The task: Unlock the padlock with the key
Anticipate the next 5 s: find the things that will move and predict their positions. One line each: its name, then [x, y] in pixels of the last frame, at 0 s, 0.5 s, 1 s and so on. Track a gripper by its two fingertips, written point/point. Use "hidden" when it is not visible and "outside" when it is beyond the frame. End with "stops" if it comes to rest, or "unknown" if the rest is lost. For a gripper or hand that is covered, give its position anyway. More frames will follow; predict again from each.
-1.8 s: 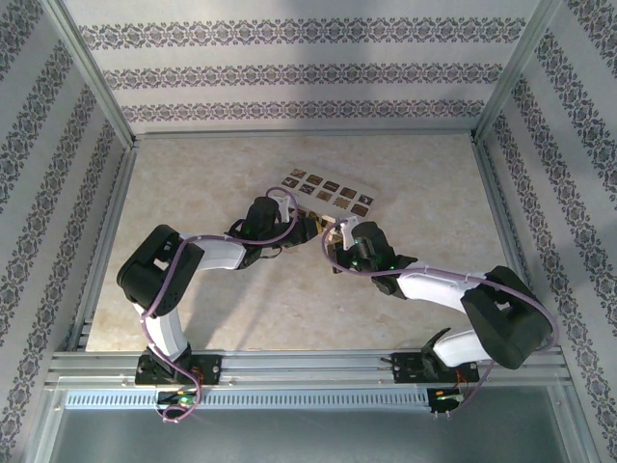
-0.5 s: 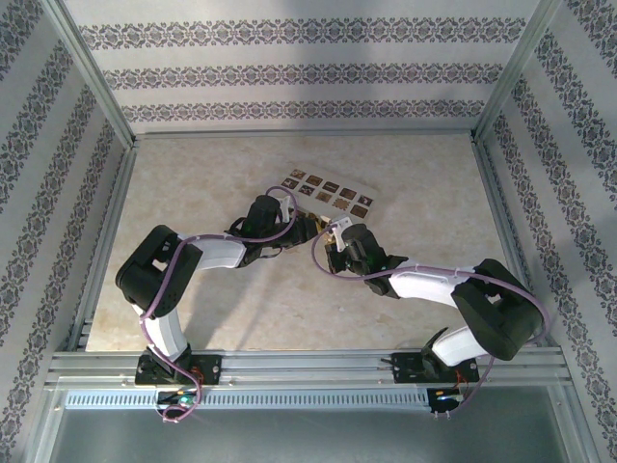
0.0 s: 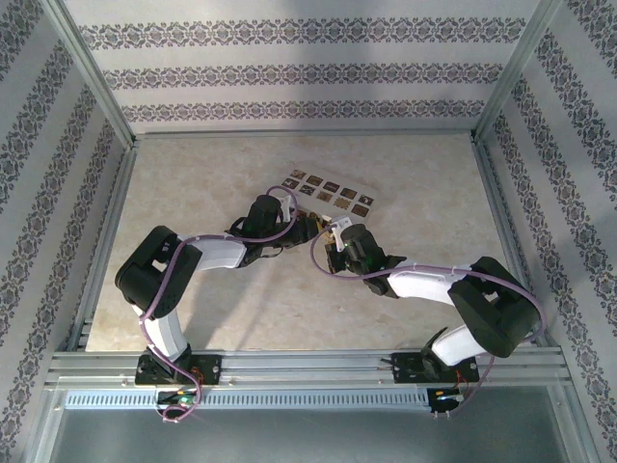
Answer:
robot's left gripper: [316, 231]/[320, 229] [316, 230]/[320, 228] [316, 230]/[320, 228] [316, 229]/[320, 227] [316, 226]/[320, 224] [315, 222]/[319, 220] [315, 219]/[319, 217] [314, 221]/[318, 219] [317, 234]/[323, 230] [296, 228]/[304, 222] [288, 224]/[294, 218]
robot's right gripper: [329, 245]/[329, 245] [328, 242]/[328, 242] [327, 241]/[328, 241] [327, 239]/[328, 239] [326, 235]/[326, 235] [324, 229]/[324, 229] [321, 225]/[322, 225] [321, 227]/[322, 226] [325, 238]/[325, 238] stops

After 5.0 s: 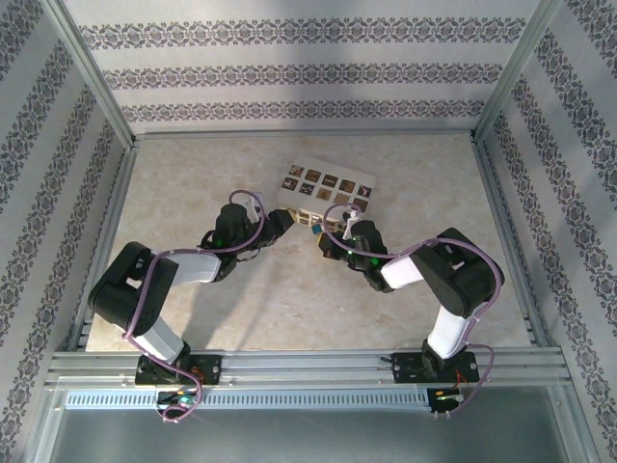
small silver key: [318, 237] [318, 236] [318, 236] [318, 235] [319, 234] [322, 232] [324, 230] [326, 228] [329, 229] [329, 229] hidden
robot's left gripper: [288, 224]/[295, 218] [295, 228]/[301, 221] [308, 226]/[313, 220] [313, 229]/[317, 225] [316, 226]/[317, 224] [317, 224]/[317, 223] [319, 219]/[319, 219] [322, 220]/[322, 220] stops
robot's right gripper: [320, 238]/[320, 238] [320, 236]/[320, 236] [320, 236]/[320, 236] [319, 235]/[320, 235] [319, 234]/[320, 235] [327, 231]/[332, 235] [352, 218]/[366, 217] [340, 233]/[369, 206] [340, 250]/[355, 217] [342, 248]/[345, 226] [335, 238]/[337, 226]

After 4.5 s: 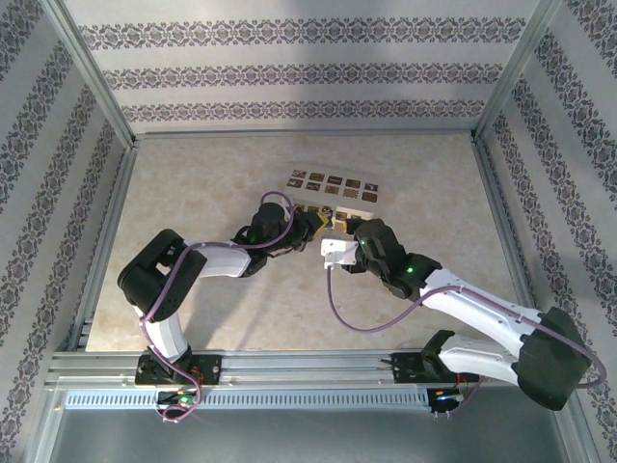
robot's left gripper: [324, 221]/[325, 221] [324, 220]/[324, 220] [324, 220]/[324, 220] [324, 220]/[324, 220] [324, 220]/[324, 220] [324, 219]/[324, 219] [323, 217]/[324, 217] [323, 216]/[323, 216] [323, 220]/[323, 220] [322, 232]/[323, 231] [306, 234]/[310, 226]
robot's right gripper: [343, 248]/[346, 226] [336, 238]/[337, 226] [332, 235]/[334, 226] [330, 232]/[331, 226] [331, 227]/[331, 224] [331, 226]/[331, 225] [330, 224]/[330, 223] [329, 224]/[329, 224] [329, 228]/[329, 227] [328, 239]/[328, 239] [328, 239]/[329, 239]

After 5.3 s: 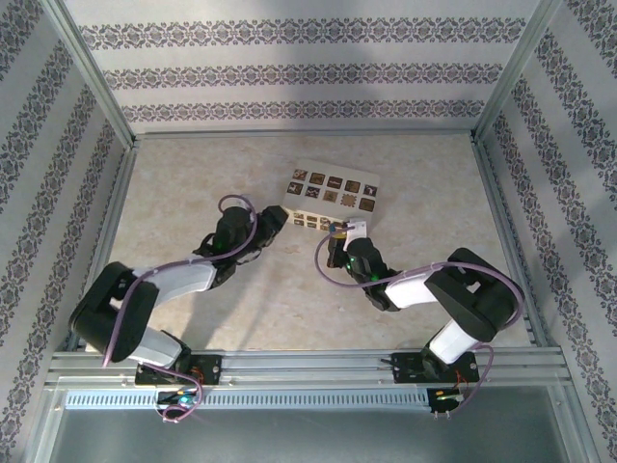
cream box with picture squares: [333, 200] [333, 200] [333, 200] [334, 201] [334, 201] [334, 201] [330, 201] [316, 202] stops
robot's left gripper: [281, 222]/[287, 213] [246, 223]/[255, 213] [235, 225]/[245, 215] [231, 222]/[243, 211] [253, 200]/[269, 190] [277, 198]/[292, 190] [280, 205]/[293, 198] [271, 229]/[283, 220] stops
robot's right gripper: [333, 236]/[333, 236] [337, 236]/[338, 236] [336, 240]/[336, 240] [342, 243]/[349, 247] [354, 227]/[372, 239] [344, 222]/[361, 237] [345, 211]/[360, 228] [338, 204]/[354, 217] [339, 218]/[353, 224] [322, 230]/[335, 233] [319, 224]/[330, 227]

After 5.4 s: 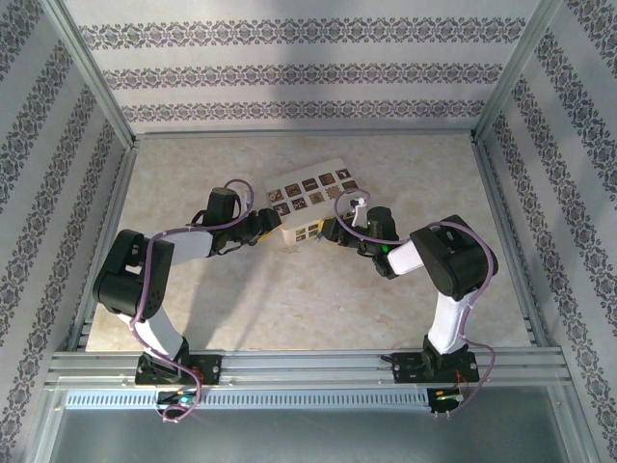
small blue padlock: [321, 233] [320, 236] [320, 238] [319, 236] [322, 235] [327, 231] [339, 231] [347, 234] [344, 258] [338, 288] [332, 295]
small silver key: [318, 240] [316, 243] [316, 246] [315, 244] [316, 241] [320, 238] [333, 236] [342, 241] [341, 267] [337, 299] [332, 305]
robot's left gripper: [271, 231]/[282, 223] [271, 231]/[282, 223] [271, 231]/[282, 223] [270, 232]/[280, 224] [270, 237]/[281, 229] [272, 238]/[284, 230] [265, 230]/[278, 222] [218, 207]/[238, 199] [186, 211]/[211, 201] stops
robot's right gripper: [320, 224]/[327, 226] [322, 228]/[326, 229] [323, 229]/[325, 230] [324, 228]/[324, 228] [328, 226]/[328, 226] [336, 226]/[336, 227] [349, 221]/[349, 221] [355, 221]/[356, 222] [353, 260]/[353, 260] [340, 283]/[340, 283] [331, 285]/[331, 285]

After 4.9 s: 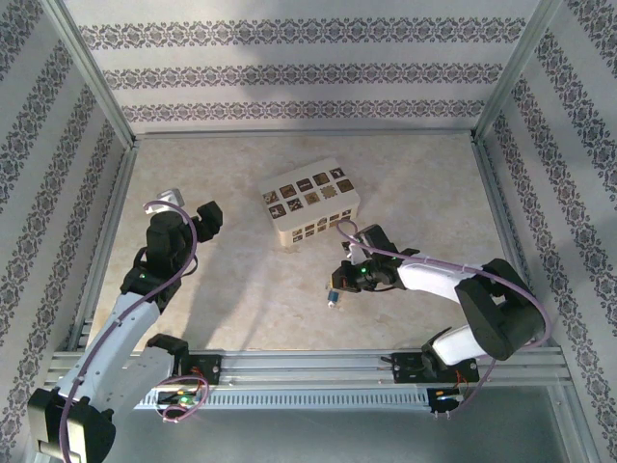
robot's left gripper: [186, 215]/[212, 205] [185, 215]/[210, 205] [182, 215]/[208, 205] [162, 215]/[197, 202] [143, 221]/[179, 205] [142, 227]/[178, 212] [157, 224]/[193, 216] [163, 225]/[198, 219] [175, 222]/[209, 219] [176, 215]/[209, 213] [177, 215]/[210, 213]
robot's right gripper: [332, 285]/[332, 285] [330, 286]/[331, 286] [334, 275]/[341, 277] [361, 241]/[375, 243] [395, 212]/[422, 217] [414, 216]/[449, 222] [412, 215]/[446, 222] [409, 215]/[441, 219] [405, 209]/[437, 212] [402, 212]/[434, 214] [399, 209]/[431, 210]

